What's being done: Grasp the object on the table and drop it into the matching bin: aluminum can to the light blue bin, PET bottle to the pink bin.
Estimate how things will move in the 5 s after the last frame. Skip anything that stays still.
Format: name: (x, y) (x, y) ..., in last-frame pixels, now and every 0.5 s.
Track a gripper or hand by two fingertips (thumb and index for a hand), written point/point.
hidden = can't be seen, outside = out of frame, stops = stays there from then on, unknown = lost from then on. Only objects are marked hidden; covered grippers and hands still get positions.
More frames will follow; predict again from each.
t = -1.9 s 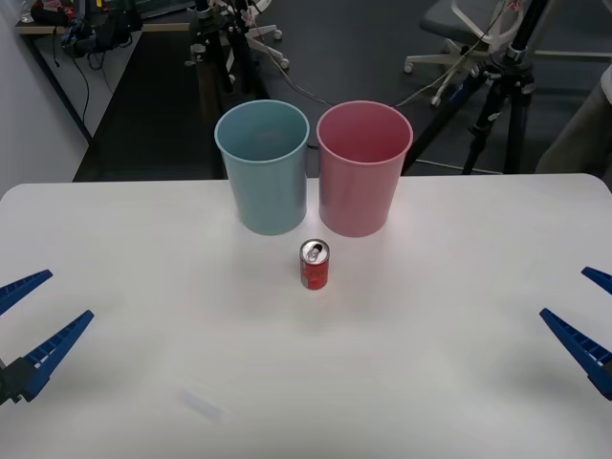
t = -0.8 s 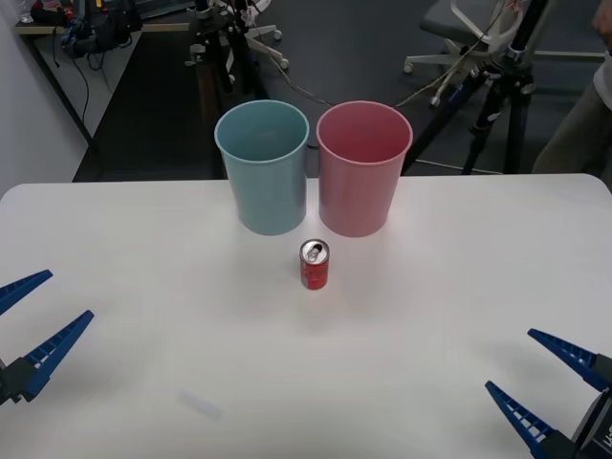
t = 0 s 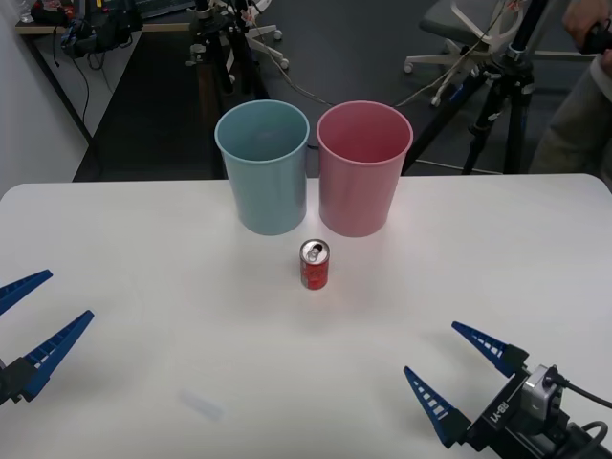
hand on the left: (595, 21)/(582, 42) (582, 16)/(566, 38) (572, 14)/(556, 36) (566, 9)/(549, 30) (562, 8)/(544, 28) (557, 6)/(539, 26) (552, 3)/(535, 21) (547, 2)/(530, 16) (542, 2)/(526, 11) stops
hand on the right: (608, 53)/(610, 64) (605, 40)/(609, 63) (594, 35)/(603, 60) (586, 29)/(595, 56) (582, 26)/(591, 53) (578, 24)/(588, 50) (576, 19)/(587, 45) (574, 15)/(584, 42) stops
robot's right gripper: (413, 371)/(457, 329) (373, 349)/(418, 312) (345, 333)/(392, 300) (324, 311)/(370, 281) (315, 299)/(361, 269) (301, 296)/(346, 266) (298, 283)/(343, 255) (291, 274)/(336, 248) (286, 269)/(331, 243) (285, 269)/(327, 244) (302, 258)/(309, 254)

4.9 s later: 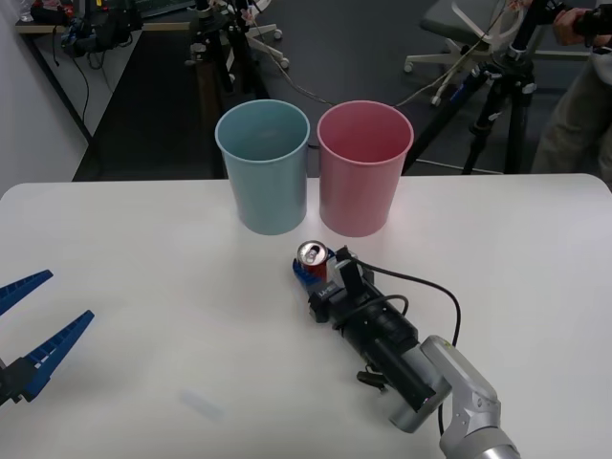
red aluminum can: (313, 266) (312, 265) (313, 247) (314, 224) (316, 195) (317, 165) (313, 127) (300, 97) (286, 82) (277, 76) (272, 102)
hand on the right: (573, 11)/(582, 39) (574, 11)/(584, 38) (582, 7)/(587, 30) (591, 3)/(589, 20) outside outside outside outside outside outside outside
robot's right gripper: (300, 260)/(312, 253) (303, 257)/(306, 255) (306, 242)/(309, 240) (303, 216)/(306, 214) (307, 181)/(310, 179) (307, 148)/(311, 147) (303, 111)/(306, 109) (290, 77)/(294, 76) (275, 61)/(279, 61) (266, 59)/(269, 58) (249, 62)/(286, 56)

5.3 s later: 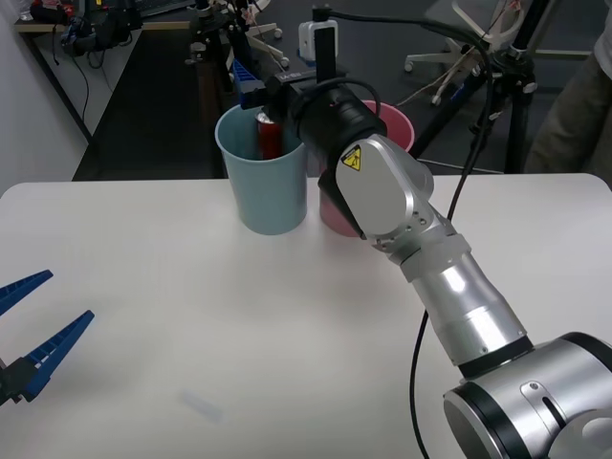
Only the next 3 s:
robot's right gripper: (238, 63)/(296, 53) (240, 62)/(298, 53) (260, 86)/(317, 70) (313, 159)/(364, 127) (395, 241)/(436, 196) (459, 309)/(499, 256) (505, 330)/(548, 279)

